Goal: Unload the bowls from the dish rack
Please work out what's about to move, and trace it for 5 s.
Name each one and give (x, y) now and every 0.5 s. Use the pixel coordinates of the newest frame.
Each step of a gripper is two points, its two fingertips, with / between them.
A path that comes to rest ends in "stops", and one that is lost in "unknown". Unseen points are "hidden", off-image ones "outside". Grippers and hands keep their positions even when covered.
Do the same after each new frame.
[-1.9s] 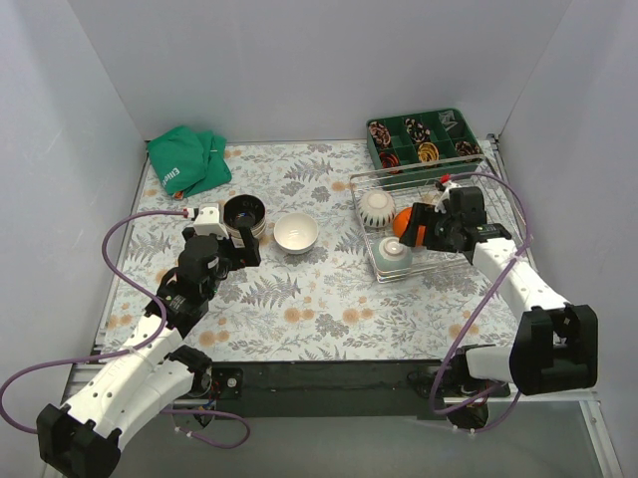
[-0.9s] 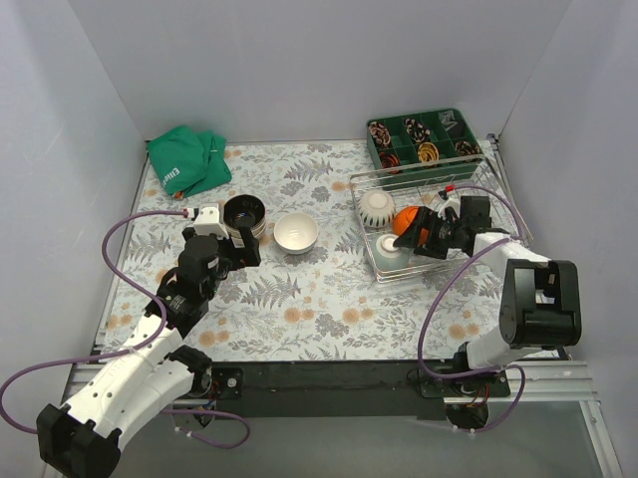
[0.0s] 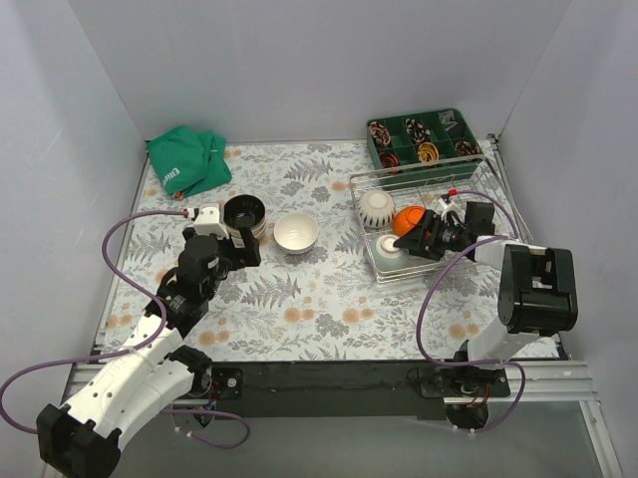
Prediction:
pale green bowl: (392, 253) (394, 251) (400, 247) (404, 236) (402, 222) hidden hidden (305, 248) (299, 254) (297, 258) (293, 261)
robot's left gripper: (221, 241)/(258, 239) (222, 241)/(258, 239) (222, 241)/(258, 239) (223, 241)/(259, 240) (223, 241)/(259, 240) (223, 241)/(259, 240) (225, 243)/(261, 239) (235, 244)/(268, 235) (254, 253)/(283, 241) (275, 264)/(287, 258) (276, 261)/(278, 260)
robot's right gripper: (395, 244)/(407, 250) (397, 242)/(411, 249) (404, 238)/(420, 243) (403, 225)/(425, 224) (397, 210)/(421, 197) (352, 215)/(370, 192) (311, 257)/(313, 235) (298, 263)/(295, 250) (294, 271)/(286, 261) (293, 274)/(285, 264) (290, 281)/(279, 272)

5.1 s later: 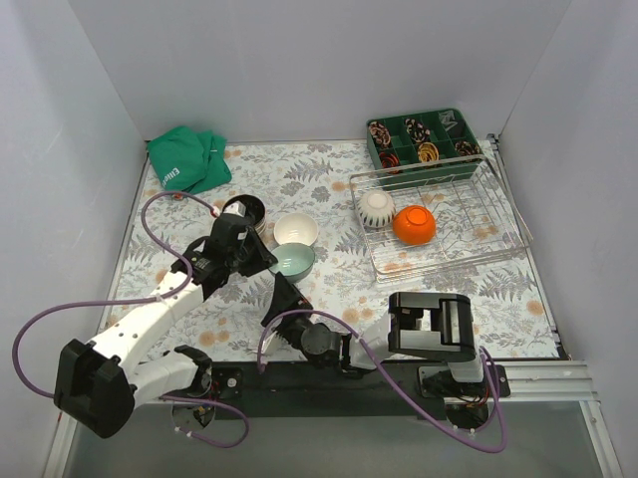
pale green bowl: (292, 262) (271, 243) (259, 263) (253, 269) stops
robot's left gripper: (272, 260)/(275, 258) (249, 244)/(252, 243) (237, 272)/(239, 271) (235, 276)/(238, 274) (225, 277)/(241, 263) (203, 246)/(230, 225) (187, 243)/(221, 229) stops
robot's right gripper: (287, 281)/(278, 273) (311, 288)/(306, 274) (310, 297)/(320, 274) (316, 309)/(329, 282) (325, 294)/(344, 270) (359, 250)/(384, 232) (398, 230)/(424, 215) (397, 234)/(416, 213) (399, 239)/(414, 216) (404, 241)/(419, 214) (407, 235)/(417, 214)

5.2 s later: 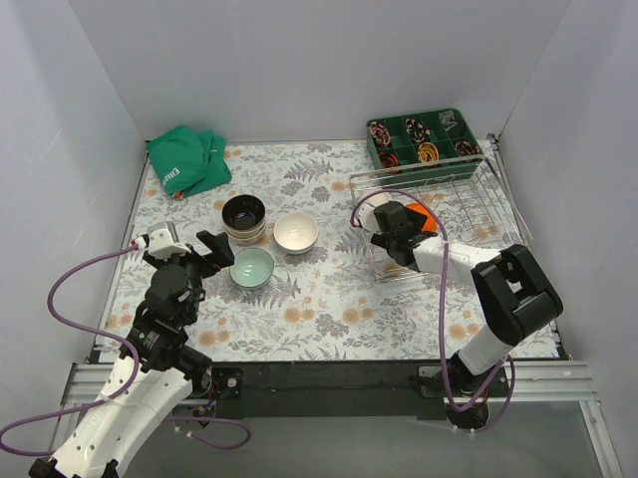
orange bowl with white interior: (415, 223) (411, 219) hidden (389, 206) (364, 221) (344, 238) (336, 242) (327, 250) (315, 258) (312, 268) (312, 275)
robot's left gripper: (189, 244)/(224, 232) (190, 244)/(226, 232) (201, 243)/(237, 235) (238, 242)/(271, 243) (272, 236)/(298, 234) (304, 232)/(327, 234) (317, 237)/(330, 238) (322, 241)/(323, 241) (300, 257)/(301, 256) (294, 273)/(296, 273) (291, 278)/(296, 277)
robot's right gripper: (407, 236)/(417, 215) (401, 232)/(415, 212) (393, 219)/(415, 203) (377, 213)/(402, 202) (354, 231)/(374, 221) (344, 237)/(359, 229) (340, 241)/(351, 234) (340, 242)/(352, 236) (347, 244)/(365, 234) (356, 242)/(379, 231) (360, 245)/(384, 234)

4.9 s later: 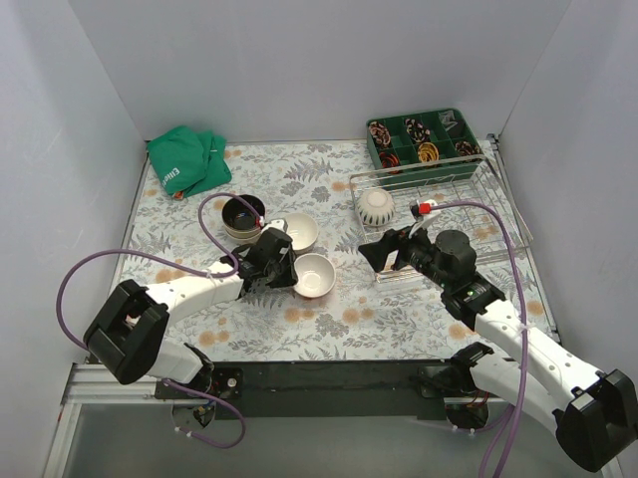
striped cream bowl: (376, 207) (376, 207) (376, 207) (376, 207) (376, 207) (376, 207) (377, 208) (374, 202) (373, 193) (382, 202) (382, 202)
robot's left gripper: (291, 278)/(296, 277) (285, 274)/(303, 272) (269, 241)/(304, 240) (241, 234)/(278, 235) (232, 233)/(270, 232) stops
robot's right gripper: (360, 245)/(384, 234) (360, 245)/(386, 234) (365, 237)/(392, 229) (377, 218)/(404, 222) (377, 203)/(401, 212) (373, 200)/(394, 212) (377, 202)/(393, 214) (383, 202)/(398, 211) (392, 196)/(392, 196) (390, 203)/(402, 207) (398, 196)/(411, 200)

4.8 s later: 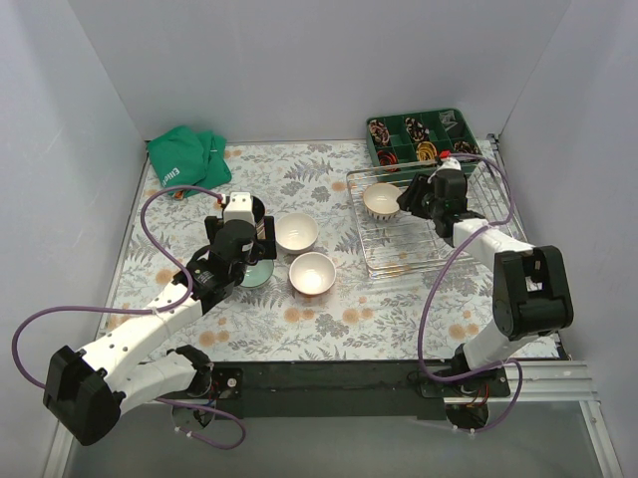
striped cream bowl: (382, 201) (383, 203) (392, 198) (370, 214) (338, 248) (323, 264) (316, 271) (304, 290) (288, 319) stops
robot's left gripper: (231, 235)/(269, 235) (231, 235)/(269, 235) (231, 235)/(269, 235) (238, 238)/(275, 238) (265, 235)/(299, 232) (293, 259)/(318, 260) (298, 267)/(301, 267) (287, 283)/(289, 283) (264, 323)/(267, 323) (256, 316)/(274, 312) (234, 261)/(270, 249)
robot's right gripper: (399, 198)/(412, 202) (398, 204)/(406, 206) (406, 205)/(406, 205) (396, 198)/(396, 198) (354, 236)/(354, 236) (340, 250)/(340, 250) (335, 252)/(336, 251) (327, 258)/(349, 243) (346, 245)/(371, 233) (352, 241)/(378, 230) (382, 208)/(408, 205)

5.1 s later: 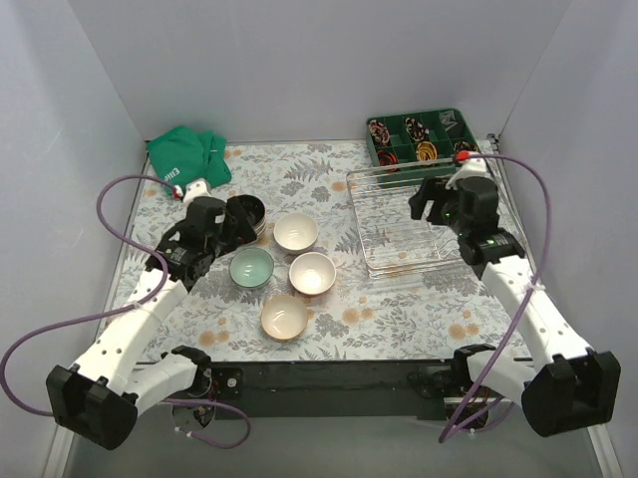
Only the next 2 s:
robot's left gripper: (217, 243)/(251, 228) (150, 246)/(184, 225) (130, 274)/(161, 254) (147, 273)/(177, 253) (150, 271)/(178, 251)
robot's right gripper: (409, 199)/(438, 200) (459, 207)/(495, 212) (469, 238)/(508, 243) (460, 246)/(499, 251) (460, 244)/(499, 250)

